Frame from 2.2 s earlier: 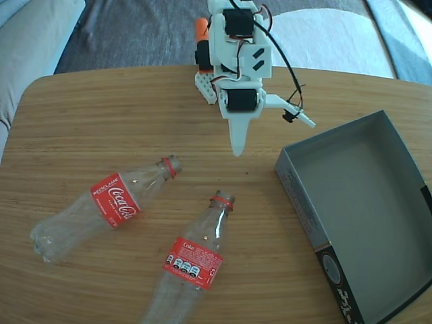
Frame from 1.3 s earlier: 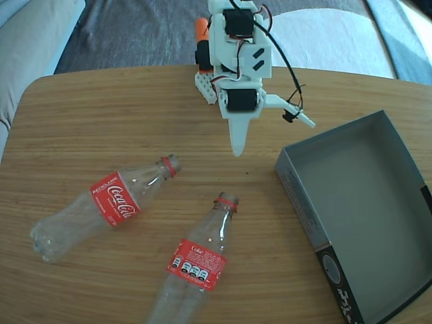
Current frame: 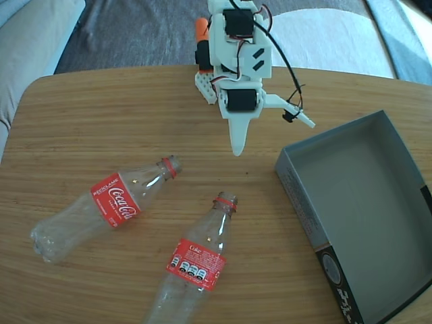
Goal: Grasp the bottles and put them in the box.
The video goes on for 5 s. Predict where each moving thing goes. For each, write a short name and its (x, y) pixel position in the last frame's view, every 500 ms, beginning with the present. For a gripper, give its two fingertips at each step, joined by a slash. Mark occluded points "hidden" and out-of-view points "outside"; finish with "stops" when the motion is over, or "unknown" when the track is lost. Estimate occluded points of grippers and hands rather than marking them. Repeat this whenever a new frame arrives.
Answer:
clear bottle with red nutrition label: (192, 272) (192, 272) (192, 273) (191, 272) (190, 272) (190, 271) (190, 271) (190, 271) (188, 271) (184, 271) (178, 270)
gripper: (239, 153)/(239, 153) (240, 148)/(240, 148) (236, 162)/(241, 172) (233, 171)/(271, 190) (230, 167)/(272, 194) (228, 168)/(268, 197) (225, 182)/(263, 210) (209, 186)/(249, 207) (204, 200)/(242, 221) (200, 206)/(238, 228) (202, 206)/(216, 215)

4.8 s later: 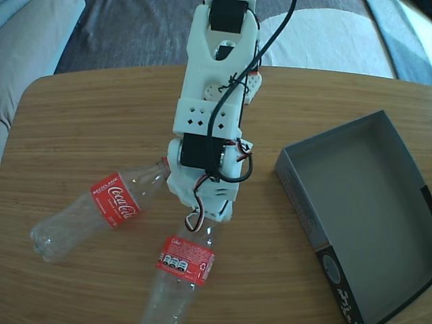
clear bottle with red nutrition label: (182, 271) (170, 267) (163, 266) (210, 258) (292, 246) (356, 230) (388, 208) (390, 219) (379, 230) (373, 234) (373, 232)
gripper: (201, 206)/(221, 218) (201, 205)/(213, 212) (204, 203)/(216, 211) (219, 170)/(232, 180) (264, 156)/(282, 163) (332, 132)/(349, 131) (344, 127)/(358, 124) (344, 143)/(357, 140) (338, 152)/(352, 151) (329, 160)/(342, 158) (327, 161)/(339, 157)

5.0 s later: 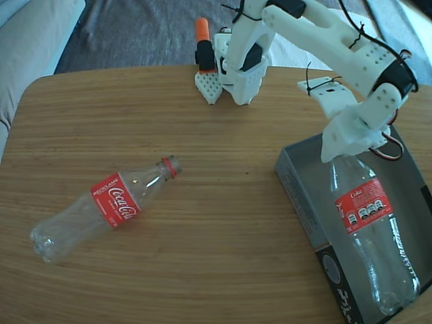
clear bottle with red nutrition label: (373, 232) (379, 226) (372, 232) (366, 237) (368, 237) (360, 238) (360, 238) (361, 238) stops
gripper: (326, 160)/(339, 157) (331, 157)/(343, 154) (336, 161)/(350, 158) (335, 168)/(370, 168) (325, 190)/(367, 197) (246, 202)/(282, 236) (210, 172)/(229, 212) (199, 138)/(210, 176) (195, 139)/(210, 189) (183, 134)/(212, 177) (178, 136)/(204, 179)

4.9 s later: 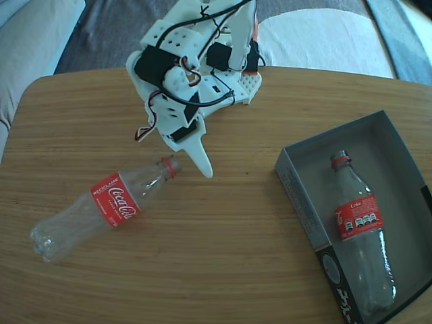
clear bottle with Coca-Cola logo: (101, 210) (101, 210) (101, 210) (101, 210) (101, 210) (101, 210) (100, 209) (99, 208) (144, 237) (232, 250) (266, 246)
gripper: (180, 135)/(205, 179) (158, 150)/(184, 192) (151, 158)/(176, 201) (157, 163)/(186, 204) (161, 166)/(192, 206) (161, 168)/(191, 208) (162, 169)/(183, 196) (159, 168)/(168, 181) (171, 179)/(185, 191) (256, 176)/(277, 187) (291, 171)/(312, 181)

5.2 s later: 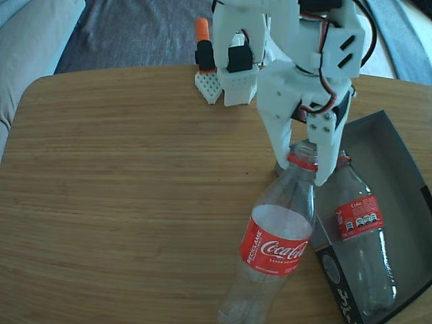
clear bottle with Coca-Cola logo: (274, 243) (304, 231) (304, 231) (318, 228) (337, 235) (365, 230) (408, 203) (428, 172) (428, 161) (412, 163) (403, 168)
gripper: (291, 171)/(312, 181) (309, 168)/(332, 176) (310, 167)/(332, 177) (323, 165)/(345, 174) (333, 165)/(355, 173) (334, 167)/(358, 172) (396, 131)/(421, 130) (420, 109)/outside (428, 97)/outside (408, 117)/(428, 117) (397, 126)/(417, 128)

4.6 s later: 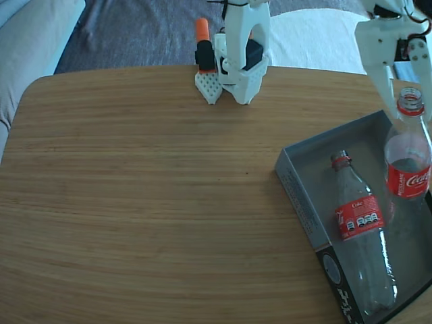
clear bottle with red nutrition label: (365, 236) (361, 237) stops
clear bottle with Coca-Cola logo: (408, 164) (402, 169) (400, 178) (397, 186) (396, 190) stops
gripper: (405, 119)/(425, 119) (395, 127)/(415, 129) (390, 128)/(411, 131) (395, 142)/(397, 142) (395, 143)/(396, 143) (343, 170)/(382, 193) (247, 171)/(267, 235) (166, 148)/(138, 204) (183, 149)/(171, 179) (199, 158)/(198, 159) (202, 153)/(202, 153)

